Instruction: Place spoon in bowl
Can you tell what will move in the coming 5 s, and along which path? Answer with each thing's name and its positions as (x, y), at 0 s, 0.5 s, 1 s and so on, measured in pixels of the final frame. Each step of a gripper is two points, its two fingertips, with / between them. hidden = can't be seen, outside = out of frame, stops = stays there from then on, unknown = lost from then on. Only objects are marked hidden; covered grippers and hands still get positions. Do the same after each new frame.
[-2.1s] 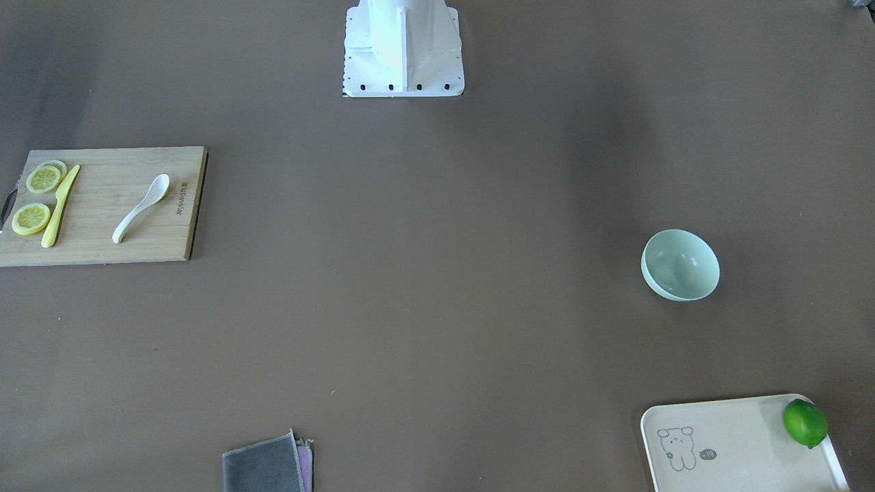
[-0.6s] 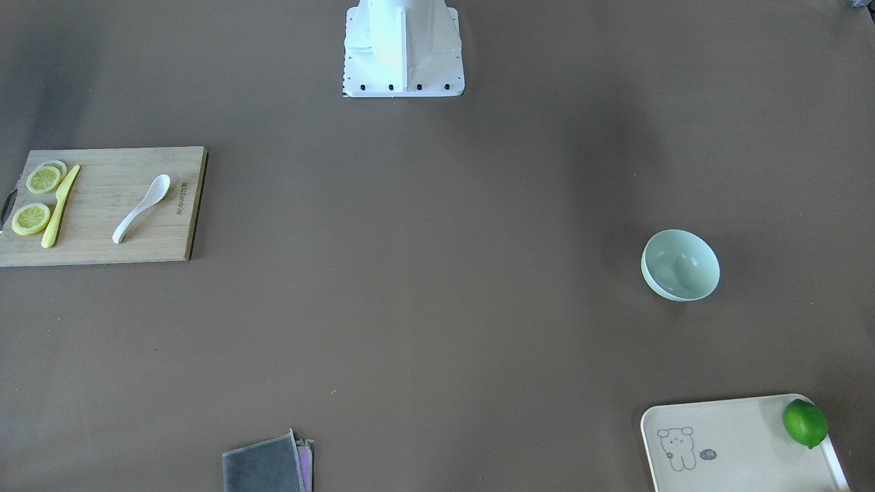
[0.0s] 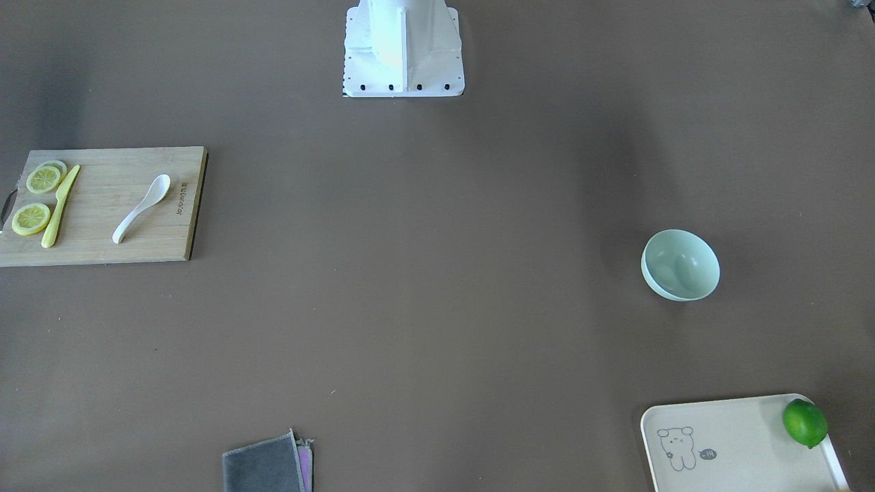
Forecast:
pale green bowl: (680, 265) (680, 265) (678, 265) (649, 267) (619, 270) (554, 262) (459, 247) (417, 240) stops
robot's left gripper: outside (824, 249)/(773, 227) (757, 276)/(712, 259) (726, 282)/(696, 271) (681, 285)/(679, 285) (560, 279)/(558, 278) (464, 255)/(461, 255) (452, 249)/(443, 247) (516, 242)/(469, 230) (687, 239)/(638, 219) (778, 237)/(727, 215)
robot's right gripper: outside outside (29, 211)/outside (31, 210)/outside (31, 209)/outside (32, 209)/outside (33, 209)/outside (36, 209)/outside (48, 211)/outside (107, 216)/(55, 213) (148, 210)/(107, 197)

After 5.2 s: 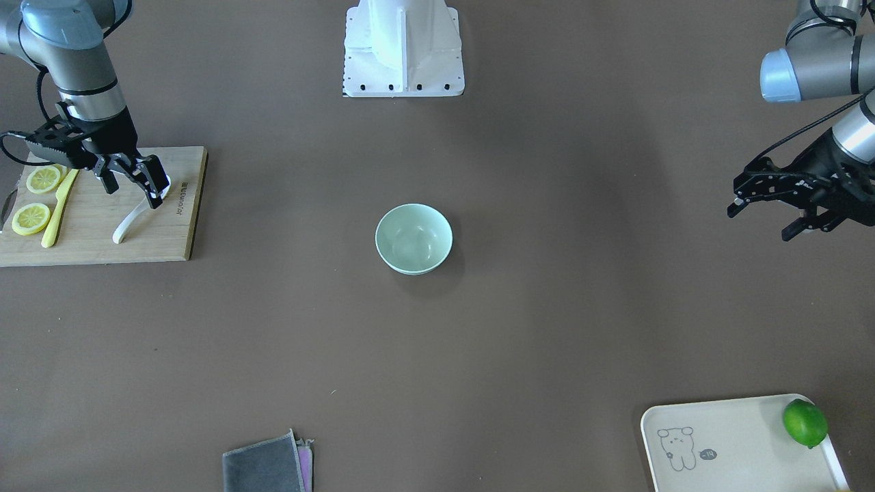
white spoon: (144, 205) (144, 205) (144, 205) (176, 205) (219, 205) (274, 207) (353, 214) (375, 229) (397, 245) stops
robot's left gripper: (781, 236)/(730, 215) (783, 236)/(732, 214) (783, 236)/(732, 214) (782, 236)/(731, 214) (781, 236)/(730, 214) (780, 236)/(729, 214) (779, 236)/(728, 214) (780, 236)/(729, 215) (779, 236)/(729, 215) (786, 236)/(734, 216) outside/(827, 204)
robot's right gripper: (156, 208)/(116, 195) (157, 215)/(119, 202) (153, 221)/(128, 211) (151, 220)/(148, 218) (186, 216)/(183, 215) (274, 211)/(272, 210) (357, 222)/(355, 220) (401, 228)/(398, 226) (414, 233)/(390, 216) (373, 210)/(329, 189) (219, 193)/(159, 180)

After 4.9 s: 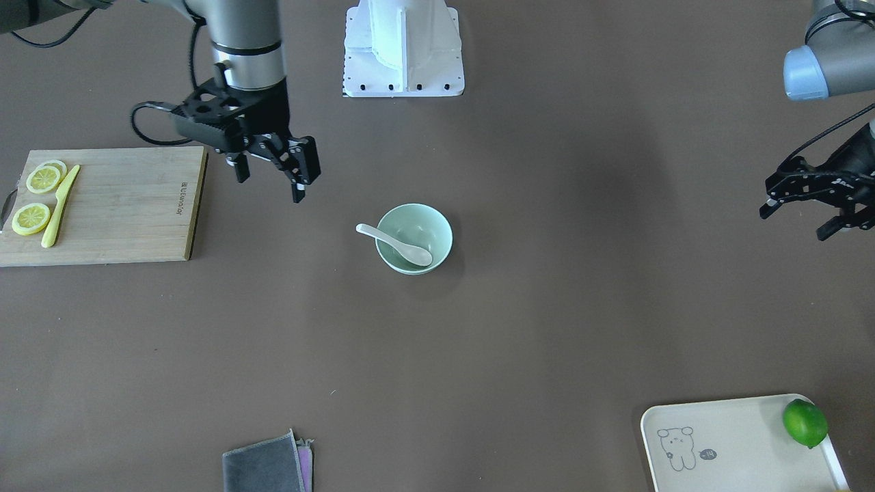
robot's left gripper: (852, 232)/(795, 211) outside outside outside outside stops
robot's right gripper: (260, 196)/(204, 180) (79, 176)/(6, 174) outside outside outside outside outside stops

